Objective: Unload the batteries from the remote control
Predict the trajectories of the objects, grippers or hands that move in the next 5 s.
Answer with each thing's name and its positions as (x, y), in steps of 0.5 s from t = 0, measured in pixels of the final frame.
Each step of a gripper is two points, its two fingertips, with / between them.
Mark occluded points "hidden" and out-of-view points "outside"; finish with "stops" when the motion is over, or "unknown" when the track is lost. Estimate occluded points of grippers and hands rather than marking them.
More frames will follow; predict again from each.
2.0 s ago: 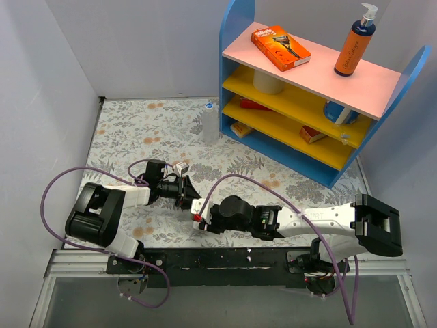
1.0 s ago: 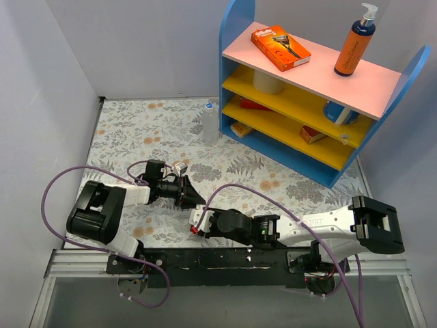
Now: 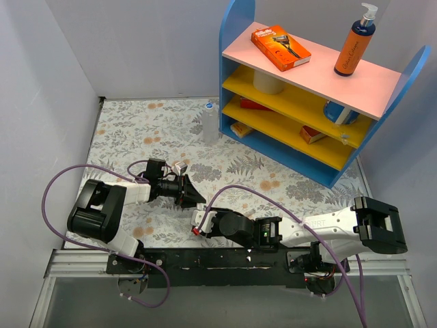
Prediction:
white remote control: (201, 211) (201, 210) (203, 204) (198, 202) stops
thin clear-handled screwdriver: hidden hidden (236, 221) (236, 221) (236, 221) (236, 221) (237, 222) (242, 228) (241, 216) (235, 199) (233, 190)
robot's left gripper: (204, 205)/(206, 202) (203, 205)/(205, 201) (200, 196)/(203, 193) (196, 193)/(200, 190) (192, 197)/(199, 192) (180, 193)/(197, 183) (178, 185)/(195, 178) (182, 186)/(197, 179) (191, 181)/(202, 178) (214, 186)/(219, 186) (230, 189)/(232, 190)
robot's right gripper: (205, 216)/(208, 207) (211, 215)/(214, 206) (222, 201)/(227, 194) (230, 198)/(237, 192) (243, 204)/(252, 203) (250, 204)/(259, 206) (251, 207)/(260, 211) (251, 209)/(252, 209) (245, 196)/(245, 196) (236, 165)/(236, 165) (238, 164)/(238, 164)

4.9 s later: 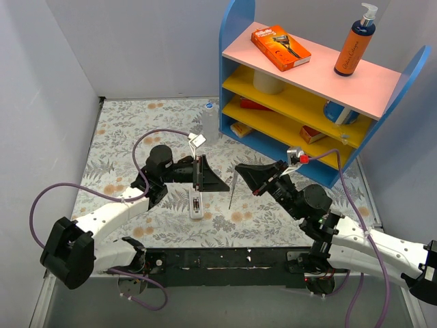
thin clear-handled screwdriver: (233, 190) (235, 191) (232, 196) (227, 193) (223, 183) (221, 184) (218, 186) (217, 186) (219, 183) (217, 181) (209, 191)
robot's left gripper: (228, 187)/(230, 188) (238, 195)/(238, 195) (235, 203)/(235, 203) (228, 210)/(228, 211) (225, 194)/(226, 195) (222, 192)/(223, 193) (220, 193)/(221, 193) (219, 192)/(220, 193) (214, 189)/(223, 197) (192, 178)/(205, 178) (182, 186)/(193, 178)
robot's right gripper: (238, 165)/(238, 165) (242, 163)/(242, 163) (232, 180)/(242, 169) (233, 190)/(243, 177) (226, 182)/(236, 177) (221, 170)/(232, 165) (214, 169)/(225, 162) (214, 170)/(220, 164) (216, 169)/(216, 169) (216, 174)/(216, 174) (211, 187)/(211, 187)

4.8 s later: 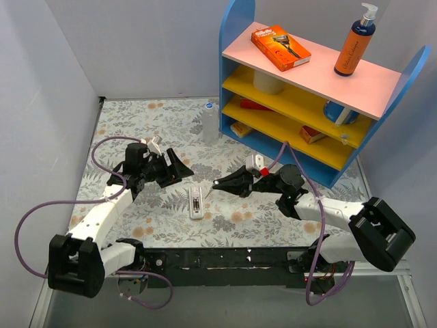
thin clear-handled screwdriver: (210, 190) (206, 193) (202, 195) (200, 192) (199, 193) (198, 194) stops
robot's left gripper: (182, 179)/(193, 172) (183, 194)/(193, 188) (186, 198)/(195, 192) stops
robot's right gripper: (213, 183)/(213, 183) (208, 193)/(208, 193) (205, 192)/(205, 192) (200, 183)/(200, 183) (198, 187)/(198, 187) (196, 188)/(196, 188) (192, 190)/(192, 190) (192, 187)/(192, 187) (193, 190)/(193, 190) stops

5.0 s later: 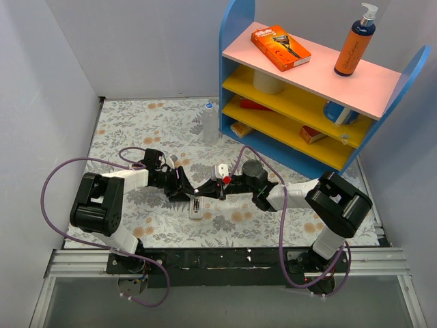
thin clear-handled screwdriver: (196, 195) (197, 197) (198, 198) (202, 199) (207, 199) (207, 217) (205, 230) stops
small dark battery: (195, 204) (195, 204) (195, 204) (195, 204) (195, 204) (193, 204) (177, 200) (150, 194) (137, 187) (127, 181) (124, 179)
robot's left gripper: (190, 199)/(197, 193) (190, 199)/(197, 194) (191, 199)/(195, 195) (190, 199)/(194, 196) (190, 199)/(194, 196) (190, 199)/(193, 196) (190, 199)/(194, 196) (178, 184)/(188, 177) (118, 163)/(124, 157) (112, 181)/(116, 176) (115, 183)/(119, 178)
robot's right gripper: (194, 191)/(194, 191) (195, 192)/(195, 192) (195, 193)/(195, 193) (205, 195)/(205, 195) (212, 196)/(212, 196) (218, 207)/(218, 207) (215, 203)/(215, 203) (205, 194)/(210, 192) (210, 204)/(215, 202) (217, 199)/(222, 198) (221, 200)/(228, 198)

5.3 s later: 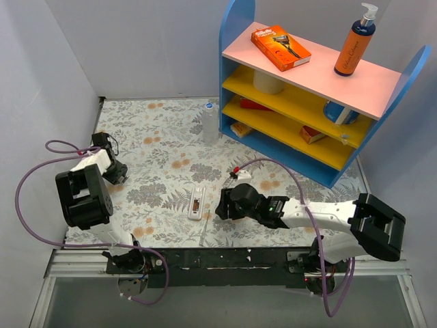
thin clear-handled screwdriver: (204, 229) (204, 229) hidden hidden (216, 198) (214, 199) (214, 199) (214, 197) (220, 197) (231, 201) (236, 198)
robot's left gripper: (118, 182)/(122, 177) (124, 169)/(132, 159) (144, 176)/(154, 166) (162, 180)/(172, 173) (181, 184)/(190, 176) (206, 187)/(211, 182) (212, 187)/(213, 186) (209, 189)/(210, 188) (198, 181)/(212, 169) (193, 181)/(209, 176) (206, 188)/(218, 183)
robot's right gripper: (216, 210)/(228, 208) (198, 224)/(211, 223) (202, 230)/(210, 229) (215, 223)/(215, 223) (220, 204)/(220, 204) (213, 197)/(213, 197) (211, 198)/(215, 195) (216, 205)/(217, 204) (224, 204)/(224, 204) (239, 211)/(240, 211) (243, 211)/(243, 211)

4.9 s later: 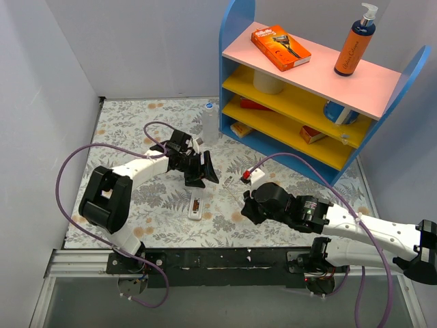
thin clear-handled screwdriver: (236, 198) hidden (200, 228) (214, 217) (218, 208) hidden hidden hidden hidden hidden hidden
robot's left gripper: (205, 186)/(218, 181) (203, 190)/(216, 186) (194, 192)/(208, 187) (192, 203)/(205, 197) (187, 189)/(196, 182) (189, 208)/(196, 203) (188, 197)/(194, 191) (191, 199)/(196, 194) (192, 203)/(197, 198) stops
robot's right gripper: (244, 210)/(244, 210) (219, 228)/(220, 228) (208, 241)/(208, 241) (225, 230)/(225, 230) (229, 215)/(229, 215) (230, 209)/(230, 209) (227, 206)/(227, 206) stops

